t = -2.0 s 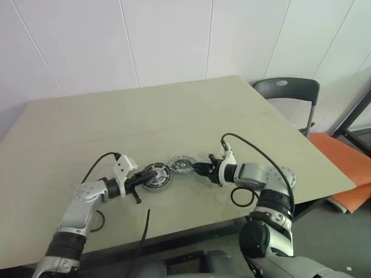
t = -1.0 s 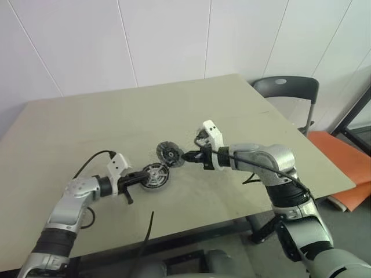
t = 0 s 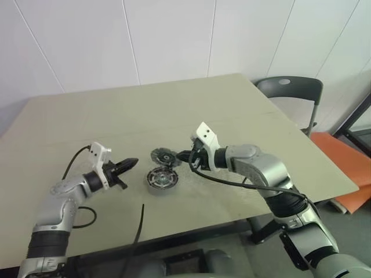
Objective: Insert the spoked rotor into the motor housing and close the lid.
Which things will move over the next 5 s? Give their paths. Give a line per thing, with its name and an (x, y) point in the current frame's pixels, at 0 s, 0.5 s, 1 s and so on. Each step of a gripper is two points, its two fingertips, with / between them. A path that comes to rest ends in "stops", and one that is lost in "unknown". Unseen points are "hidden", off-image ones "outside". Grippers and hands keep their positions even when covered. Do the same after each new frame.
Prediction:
round gray motor lid: (166, 158) (166, 182) (166, 182) (166, 182) (165, 182) (164, 181) (162, 179) (161, 178) (162, 179) (164, 180) (165, 181)
left gripper: (137, 158)/(139, 160) (137, 159)/(138, 160) (146, 159)/(147, 160) (132, 169)/(144, 186) (127, 174)/(139, 194) (129, 173)/(141, 193) (130, 172)/(143, 192) stops
right gripper: (176, 155)/(176, 156) (171, 158)/(168, 166) (177, 160)/(173, 170) (165, 154)/(161, 177) (161, 166)/(159, 188) (158, 169)/(158, 190) (156, 167)/(154, 186) (154, 166)/(151, 183) (155, 167)/(153, 185) (156, 168)/(155, 188) (157, 170)/(158, 190)

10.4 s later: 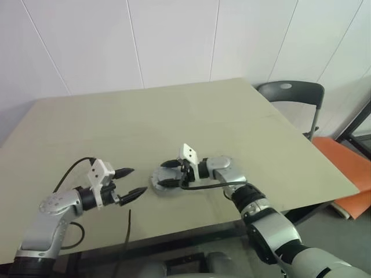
left gripper: (134, 169)/(147, 187) (135, 169)/(148, 187) (135, 170)/(148, 188) (135, 170)/(148, 188) (136, 170)/(148, 188) (136, 171)/(148, 189) (142, 169)/(152, 183) (151, 167)/(157, 175) (159, 165)/(161, 167) (164, 172)/(165, 174) (166, 175)/(168, 177)
right gripper: (161, 165)/(157, 183) (160, 165)/(158, 184) (160, 165)/(157, 184) (159, 165)/(157, 185) (160, 166)/(158, 185) (162, 168)/(160, 187) (162, 168)/(160, 187) (161, 168)/(159, 186) (161, 167)/(158, 185) (163, 167)/(159, 184) (169, 165)/(163, 182)

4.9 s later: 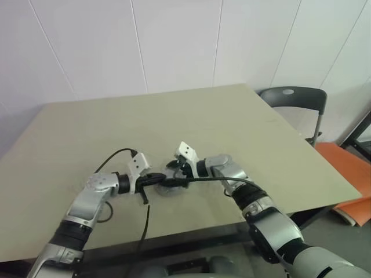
round gray motor housing: (170, 183) (171, 184) (171, 184) (169, 185) (167, 186) (165, 186) (162, 184) (158, 176) (153, 163) (150, 144) (148, 138)
round gray motor lid: (170, 180) (171, 181) (171, 181) (169, 182) (167, 183) (165, 183) (162, 181) (157, 173) (152, 161) (149, 141) (147, 135)
left gripper: (165, 175)/(166, 177) (167, 175)/(168, 177) (166, 175)/(168, 177) (165, 176)/(166, 178) (163, 177)/(164, 179) (161, 176)/(162, 178) (158, 169)/(159, 171) (141, 157)/(141, 159) (126, 146)/(125, 150) (133, 146)/(131, 158) (136, 141)/(136, 156)
right gripper: (166, 166)/(159, 184) (177, 166)/(173, 176) (184, 169)/(184, 170) (176, 180)/(178, 182) (169, 182)/(179, 186) (170, 180)/(179, 185) (172, 178)/(177, 182) (167, 166)/(172, 172) (161, 153)/(166, 160) (160, 136)/(164, 145) (160, 131)/(163, 140)

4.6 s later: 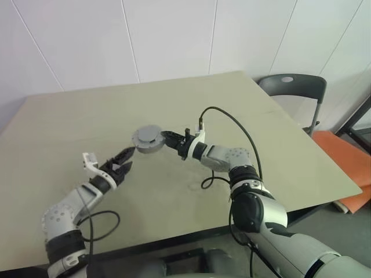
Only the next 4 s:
round gray motor housing: (149, 140) (148, 137) (146, 140) (143, 140) (127, 141) (98, 149) (78, 158) (82, 160) (85, 161)
round gray motor lid: (148, 136) (147, 134) (145, 137) (143, 137) (127, 138) (98, 146) (78, 156) (82, 158) (84, 158)
left gripper: (135, 147)/(133, 161) (136, 140)/(137, 154) (145, 133)/(146, 149) (141, 132)/(140, 143) (122, 133)/(123, 143) (93, 140)/(95, 149) (74, 148)/(76, 157) (74, 161)/(98, 163) (82, 155)/(116, 154)
right gripper: (161, 133)/(164, 142) (160, 130)/(163, 140) (157, 133)/(161, 142) (158, 133)/(161, 143) (156, 126)/(160, 140) (153, 123)/(157, 139) (150, 122)/(155, 137) (164, 135)/(167, 142) (179, 145)/(192, 141)

